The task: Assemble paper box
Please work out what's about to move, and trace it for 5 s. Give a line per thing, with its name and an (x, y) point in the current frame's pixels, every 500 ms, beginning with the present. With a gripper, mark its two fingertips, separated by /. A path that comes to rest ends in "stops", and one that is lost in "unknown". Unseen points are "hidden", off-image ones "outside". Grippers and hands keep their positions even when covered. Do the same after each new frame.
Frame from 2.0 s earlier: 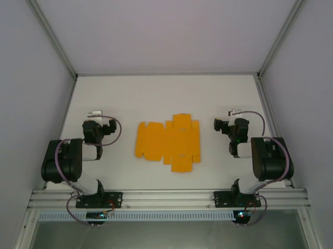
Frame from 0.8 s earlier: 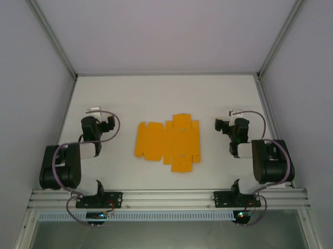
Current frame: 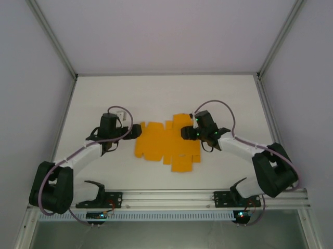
orange paper box: (169, 142) (169, 142) (168, 138) (168, 126) (165, 112) (166, 113) (168, 132) (170, 143) (171, 136) stops
robot's left gripper: (124, 127)/(139, 126) (135, 136)/(148, 135) (147, 131)/(147, 131) (141, 112)/(141, 112) (135, 108)/(135, 109) (126, 108)/(135, 108) (111, 125)/(126, 120) (121, 121)/(136, 117) (142, 111)/(154, 111) (153, 115)/(160, 113) (165, 116)/(167, 115)
robot's right gripper: (182, 130)/(192, 128) (181, 135)/(189, 134) (181, 133)/(189, 132) (190, 118)/(203, 116) (198, 114)/(203, 112) (196, 113)/(196, 113) (190, 124)/(190, 124) (182, 121)/(182, 121) (174, 114)/(174, 114) stops

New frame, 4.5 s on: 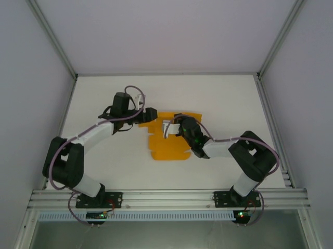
robot's left gripper: (152, 114)/(159, 113) (165, 116)/(167, 115) (160, 116)/(167, 115) (126, 124)/(142, 121) (136, 129)/(152, 127) (139, 127)/(155, 127) (127, 116)/(144, 115) (114, 114)/(131, 110) (131, 112)/(141, 112) (144, 116)/(151, 116) (120, 118)/(135, 113)

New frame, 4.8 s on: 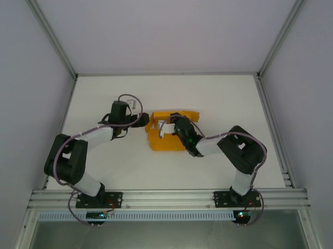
orange paper box: (169, 130) (170, 131) (170, 133) (171, 134) (171, 136) (171, 136) (169, 136) (166, 136) (163, 136) (165, 140) (167, 140)
robot's left gripper: (134, 116)/(147, 115) (122, 122)/(136, 117) (144, 120)/(153, 120) (149, 127)/(156, 129) (147, 127)/(155, 131) (150, 123)/(158, 127) (154, 122)/(157, 124) (155, 119)/(155, 119) (153, 119)/(154, 119) (158, 122)/(158, 122) (158, 122)/(158, 123)
robot's right gripper: (171, 113)/(171, 112) (171, 111)/(171, 111) (172, 111)/(172, 111) (172, 115)/(172, 115) (172, 118)/(172, 118) (172, 119)/(172, 119) (171, 120)/(171, 120) (170, 120)/(170, 120) (172, 131)/(179, 113) (164, 116)/(177, 105) (160, 120)/(169, 113)

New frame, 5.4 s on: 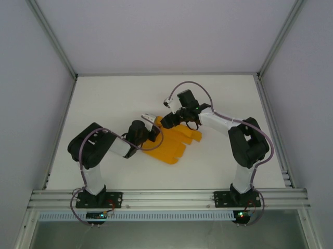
orange paper box: (168, 140) (168, 137) (163, 136) (157, 136) (156, 134) (156, 133) (157, 132) (159, 131) (157, 131) (156, 130) (154, 130)
robot's left gripper: (157, 122)/(160, 124) (159, 119)/(160, 119) (151, 116)/(152, 116) (152, 121)/(153, 121) (148, 114)/(149, 114) (143, 120)/(144, 120) (146, 119)/(147, 119) (146, 119)/(147, 119) (139, 117)/(140, 117) stops
robot's right gripper: (161, 121)/(168, 115) (162, 120)/(170, 114) (182, 126)/(195, 119) (180, 127)/(180, 127) (178, 124)/(178, 123) (179, 125)/(189, 120) (175, 117)/(192, 110) (170, 114)/(189, 109) (186, 124)/(204, 119) (183, 127)/(200, 123) (175, 120)/(193, 115)

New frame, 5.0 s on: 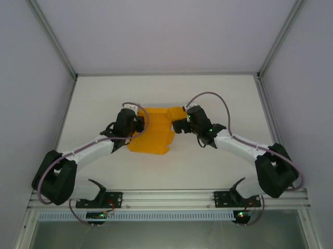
orange paper box: (154, 130) (154, 132) (153, 132) (153, 131) (152, 130) (152, 132) (148, 133) (144, 133) (144, 126) (144, 123) (143, 118)
robot's left gripper: (142, 116)/(142, 116) (141, 119)/(142, 119) (139, 118)/(140, 118) (140, 118)/(141, 118) (140, 117)/(141, 117) (141, 119)/(142, 119) (138, 119)/(139, 119) (134, 120)/(135, 120) (128, 115)/(129, 115) (128, 112)/(128, 112) (127, 107)/(128, 107)
robot's right gripper: (175, 121)/(193, 115) (170, 120)/(186, 111) (168, 118)/(184, 111) (187, 121)/(203, 113) (192, 125)/(200, 121) (179, 126)/(183, 123) (164, 121)/(168, 119) (159, 122)/(166, 119) (169, 124)/(183, 121) (158, 119)/(165, 119) (161, 118)/(161, 118)

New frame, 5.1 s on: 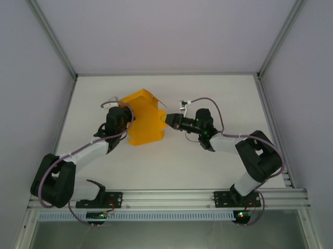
orange paper box: (143, 117) (145, 124) (148, 129) (152, 129) (157, 127) (161, 126) (165, 126) (159, 127) (155, 131) (151, 144) (161, 143)
robot's left gripper: (128, 106)/(129, 105) (131, 110)/(132, 110) (137, 116)/(138, 116) (141, 116)/(141, 116) (142, 117)/(143, 117) (144, 116)/(145, 116) (148, 116)/(149, 116) (143, 117)/(144, 116) (143, 116)/(143, 116) (151, 132)/(152, 133) (161, 133)/(161, 134)
robot's right gripper: (161, 117)/(161, 117) (184, 113)/(191, 114) (175, 121)/(190, 114) (164, 124)/(172, 117) (169, 116)/(170, 115) (173, 110)/(174, 110) (177, 111)/(178, 112) (164, 115)/(182, 109) (168, 115)/(187, 107) (200, 120)/(220, 121) (204, 123)/(224, 124)

